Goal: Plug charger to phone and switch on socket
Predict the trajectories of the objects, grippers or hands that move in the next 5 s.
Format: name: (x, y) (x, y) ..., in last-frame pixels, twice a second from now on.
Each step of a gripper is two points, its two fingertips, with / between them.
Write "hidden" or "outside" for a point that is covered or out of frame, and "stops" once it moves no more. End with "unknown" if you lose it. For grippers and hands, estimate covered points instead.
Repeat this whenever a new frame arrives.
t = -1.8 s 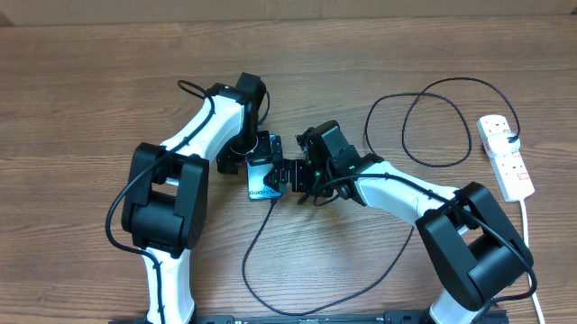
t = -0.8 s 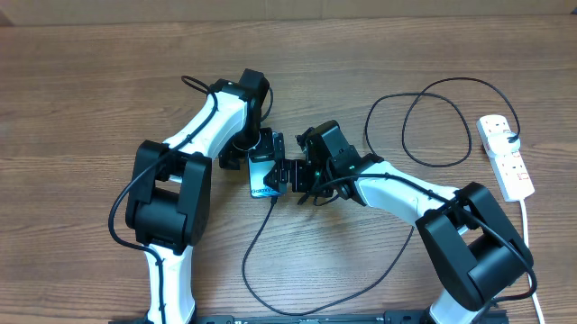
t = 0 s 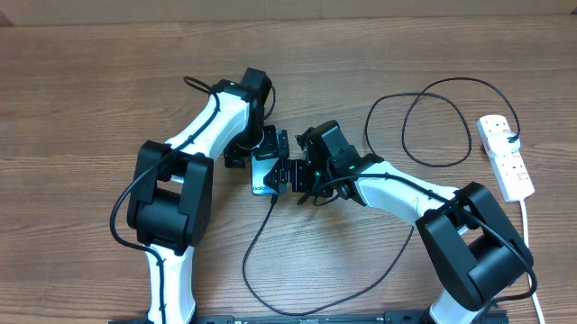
robot's left gripper: (245, 166)/(284, 159) (246, 165)/(285, 159) (244, 167)/(276, 162) (252, 167)/(282, 160) (258, 170)/(294, 159) (248, 170)/(286, 161) (244, 167)/(281, 161) (243, 169)/(275, 165) (248, 171)/(283, 166) (246, 171)/(278, 166) (248, 173)/(273, 167)
robot's right gripper: (268, 182)/(300, 185) (268, 182)/(300, 185) (269, 182)/(301, 185) (268, 182)/(300, 185) (266, 181)/(298, 183) (260, 191)/(290, 188) (266, 182)/(298, 182) (270, 177)/(302, 178) (256, 177)/(287, 181) (273, 175)/(305, 181) (271, 175)/(305, 180)

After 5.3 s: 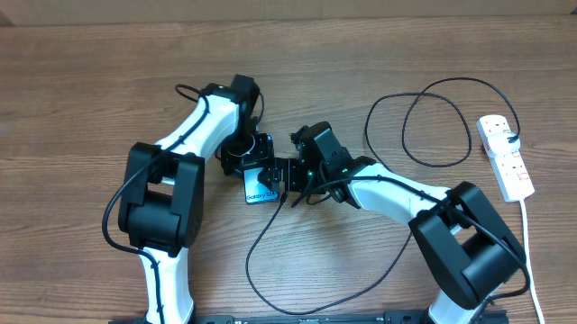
blue Galaxy phone: (259, 169) (260, 172) (268, 155) (276, 136) (274, 136) (272, 144) (270, 143) (261, 158) (251, 176) (250, 184) (250, 181)
robot's left gripper: (247, 177)/(272, 171) (247, 179)/(275, 172) (269, 169)/(291, 160) (293, 141)/(293, 130) (284, 130)/(284, 126) (283, 130)/(283, 130) (282, 134)/(282, 132) (280, 139)/(280, 139) (260, 169)/(260, 169) (261, 179)/(261, 179) (261, 173)/(261, 173)
robot's right gripper: (261, 177)/(293, 180) (262, 187)/(267, 188) (281, 177)/(281, 177) (278, 150)/(278, 150) (275, 160)/(275, 160) (275, 163)/(275, 164) (273, 162)/(273, 162) (272, 156)/(278, 163) (287, 177)/(301, 188) (282, 163)/(306, 180) (302, 183)/(304, 185)

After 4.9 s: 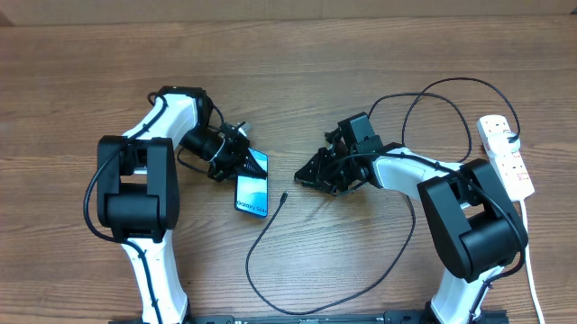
blue Galaxy phone: (252, 183) (244, 172) (211, 164) (212, 164) (212, 163) (213, 161) (224, 156) (231, 151) (233, 147) (234, 144) (215, 147)
robot's left gripper: (262, 177)/(262, 177) (255, 166)/(255, 165) (220, 156)/(220, 156) (220, 156)/(220, 156) (220, 156)/(220, 155) (220, 153)/(220, 153) (239, 146)/(239, 146) (241, 146)/(241, 146) (265, 142)/(265, 142) (244, 129)/(244, 129) (201, 132)/(201, 132)
robot's right gripper: (298, 177)/(304, 181) (298, 192)/(309, 197) (275, 199)/(294, 207) (286, 204)/(286, 204) (288, 198)/(288, 198) (288, 196)/(288, 196) (291, 197)/(291, 197) (293, 202)/(293, 202) (282, 235)/(282, 235) (266, 206)/(266, 206) (323, 181)/(323, 181)

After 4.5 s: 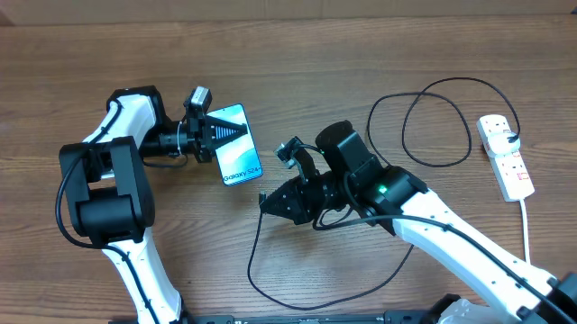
blue Galaxy phone: (234, 144) (215, 147) (195, 151) (191, 152) (191, 153) (191, 154) (191, 154) (191, 155) (192, 157) (197, 149) (217, 148)
black charger cable: (394, 180) (400, 178) (405, 177) (407, 176) (407, 176) (407, 176) (407, 176) (405, 177) (402, 177) (398, 180) (396, 181)
robot's left gripper: (244, 129)/(244, 129) (201, 132)/(201, 132) (201, 136)/(201, 136) (201, 137)/(201, 137) (201, 139)/(201, 139) (201, 139)/(201, 139) (201, 139)/(201, 139) (201, 139)/(201, 139) (202, 142)/(202, 142) (209, 131)/(209, 131) (237, 128)/(237, 127)
robot's right gripper: (266, 206)/(266, 206) (323, 181)/(323, 181) (333, 178)/(335, 178) (327, 172)/(349, 180) (318, 177)/(335, 185) (331, 172)/(342, 178) (327, 177)/(337, 182) (330, 178)/(330, 178) (297, 178)/(297, 178) (263, 200)/(263, 200) (250, 210)/(250, 210)

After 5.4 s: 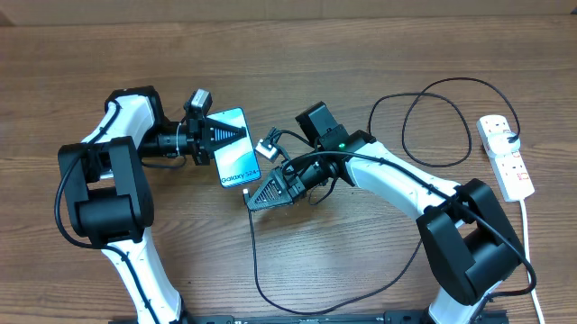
blue Galaxy phone: (234, 148) (234, 151) (234, 151) (234, 150) (234, 149) (234, 148) (202, 143) (203, 147) stops
black charger cable: (394, 182) (393, 182) (393, 182) (393, 181) (392, 181) (392, 181) (399, 181) (410, 178) (415, 176) stops
robot's left gripper: (244, 133)/(244, 132) (246, 136)/(246, 136) (247, 137)/(247, 137) (247, 137)/(247, 137) (246, 135)/(246, 135) (244, 133)/(244, 133) (211, 132)/(211, 131) (211, 137)/(211, 137) stops
robot's right gripper: (251, 207)/(251, 207) (250, 205)/(250, 205) (249, 204)/(249, 204) (249, 204)/(249, 204) (247, 201)/(247, 201) (250, 199)/(250, 199) (303, 199)/(303, 199) (354, 181)/(354, 181) (359, 172)/(359, 172) (358, 176)/(359, 176) (354, 174)/(367, 176)

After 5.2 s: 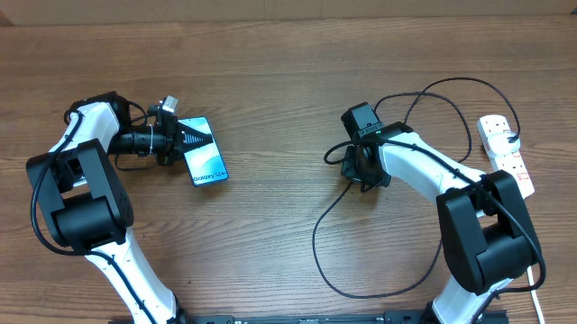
blue Galaxy phone: (203, 151) (203, 151) (203, 151) (203, 150) (203, 150) (202, 150) (204, 145) (219, 140) (234, 142) (238, 143) (240, 144)
black charger cable: (415, 176) (415, 176) (415, 176) (415, 176) (415, 176) (414, 176) (412, 177) (407, 180) (403, 179) stops
robot's left gripper: (210, 141)/(210, 141) (210, 141)/(210, 141) (210, 141)/(210, 140) (210, 140)/(210, 139) (210, 140)/(210, 140) (209, 141)/(209, 141) (213, 132)/(213, 132) (226, 123)/(226, 123) (245, 127)/(245, 127) (251, 129)/(251, 129) (251, 129)/(251, 129)
robot's right gripper: (356, 175)/(365, 177) (357, 174)/(358, 175) (355, 171)/(360, 173) (358, 172)/(358, 172) (355, 171)/(362, 174) (359, 173)/(359, 173) (315, 174)/(315, 174) (276, 200)/(276, 200) (265, 196)/(265, 196) stops

